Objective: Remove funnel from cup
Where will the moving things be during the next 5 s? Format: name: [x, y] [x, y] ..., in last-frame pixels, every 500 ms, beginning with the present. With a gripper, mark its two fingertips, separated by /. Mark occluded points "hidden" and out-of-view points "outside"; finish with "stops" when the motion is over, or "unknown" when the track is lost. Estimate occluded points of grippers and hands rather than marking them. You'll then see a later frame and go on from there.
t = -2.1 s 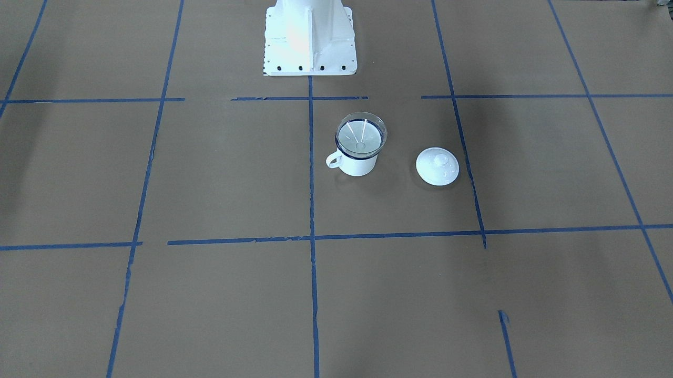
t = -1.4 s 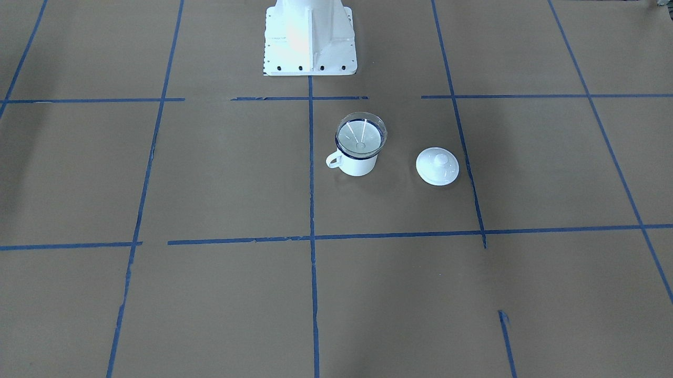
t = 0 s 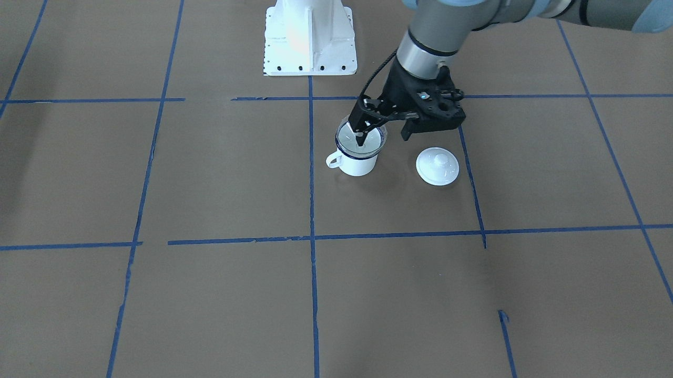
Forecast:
clear funnel: [361, 134] [361, 135] [361, 135] [361, 135] [361, 135] [361, 134] [360, 128] [371, 150] [393, 199] [415, 248] [430, 279]
robot's left gripper: [403, 140]/[361, 145] [359, 143]/[322, 153] [355, 143]/[321, 154] [353, 141]/[333, 148] [353, 141]/[333, 148] [350, 142]/[334, 147] [338, 140]/[337, 141] [342, 117]/[341, 117] [357, 140]/[356, 140] [411, 230]/[411, 230] [446, 298]/[447, 299]

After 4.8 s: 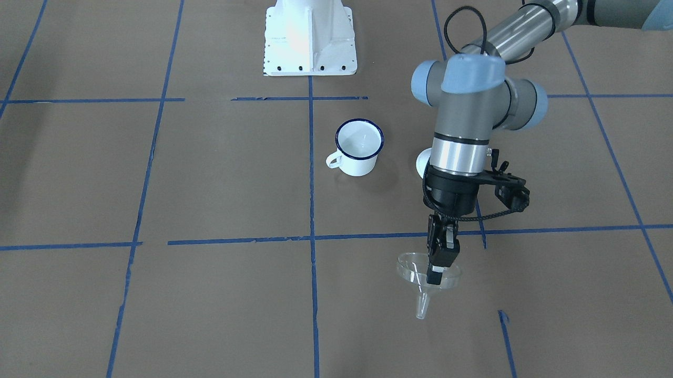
clear funnel: [428, 276] [432, 283] [437, 289] [441, 295] stops
robot's left gripper: [433, 280]/[433, 281] [451, 302]/[451, 302] [450, 300]/[450, 301] [444, 289]/[444, 300] [447, 236]/[427, 250] [475, 181]/[437, 188] [478, 164]/[439, 167] [472, 164]/[436, 165] [462, 162]/[427, 164] [456, 163]/[425, 164] [450, 164]/[430, 165]

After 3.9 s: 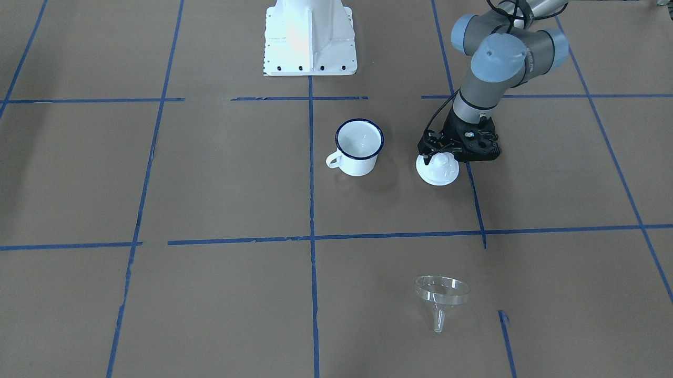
white round lid: [437, 166] [437, 166] [436, 166] [426, 157] [404, 137] [376, 130] [355, 133] stops
robot's left gripper: [463, 162]/[429, 164] [457, 163]/[425, 164] [450, 164]/[429, 165] [447, 164]/[434, 164] [433, 137]/[419, 138] [378, 125]/[364, 129] [364, 127]/[351, 133] stops

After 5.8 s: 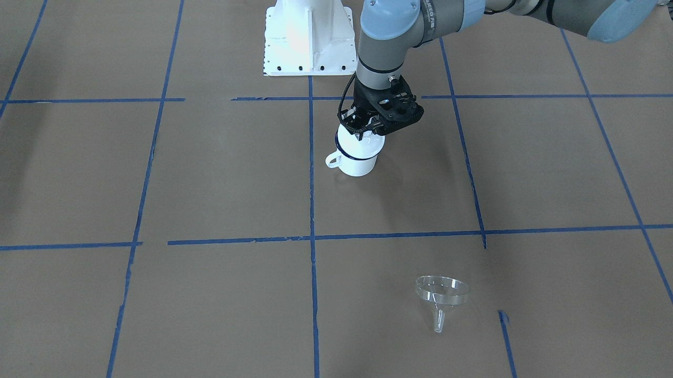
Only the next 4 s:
robot's left gripper: [373, 134]/[360, 139] [374, 135]/[361, 140] [376, 133]/[358, 141] [394, 123]/[359, 135] [511, 136]/[465, 137] outside outside outside outside

